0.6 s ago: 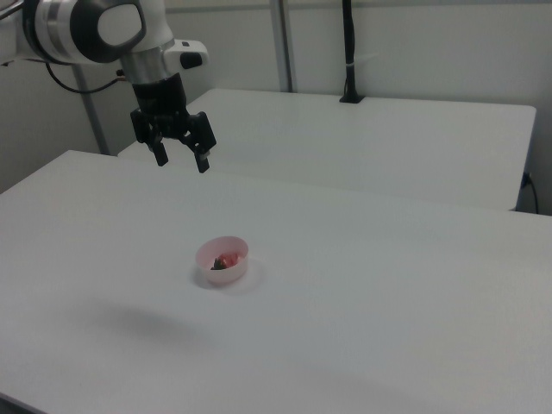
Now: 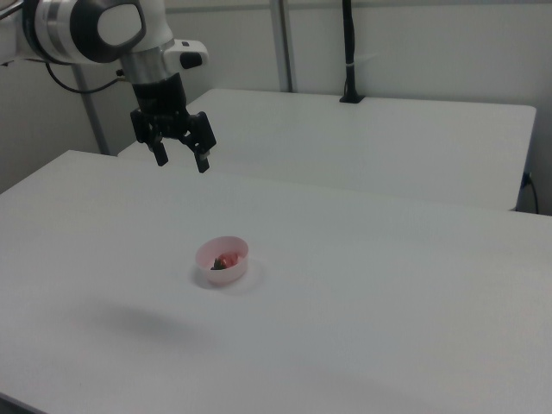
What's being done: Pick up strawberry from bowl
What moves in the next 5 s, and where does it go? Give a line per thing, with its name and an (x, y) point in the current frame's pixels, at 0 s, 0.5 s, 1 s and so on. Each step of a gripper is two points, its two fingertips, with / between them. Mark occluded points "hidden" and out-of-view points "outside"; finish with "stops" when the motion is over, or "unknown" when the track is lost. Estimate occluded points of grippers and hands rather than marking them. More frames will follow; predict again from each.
red strawberry: (225, 263) (225, 263) (225, 263) (225, 263) (225, 263) (225, 263) (226, 262) (227, 260) (225, 248) (222, 231) (215, 258)
black robot gripper: (163, 164)/(203, 171) (165, 170)/(206, 175) (167, 175)/(210, 179) (172, 185)/(214, 189) (191, 214)/(222, 221) (209, 243)/(229, 253) (216, 253)/(231, 263) (219, 257)/(230, 264) (218, 247)/(228, 254) (215, 230)/(225, 237) (210, 260)/(223, 263)

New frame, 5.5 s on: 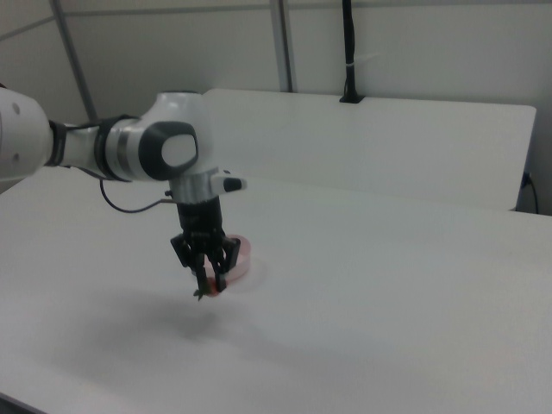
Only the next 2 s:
red strawberry: (209, 287) (223, 310) (230, 322) stops
black robot gripper: (205, 292)/(220, 291) (215, 301)/(239, 303) (212, 279)/(242, 285) (193, 223)/(228, 231) (175, 167)/(213, 177)

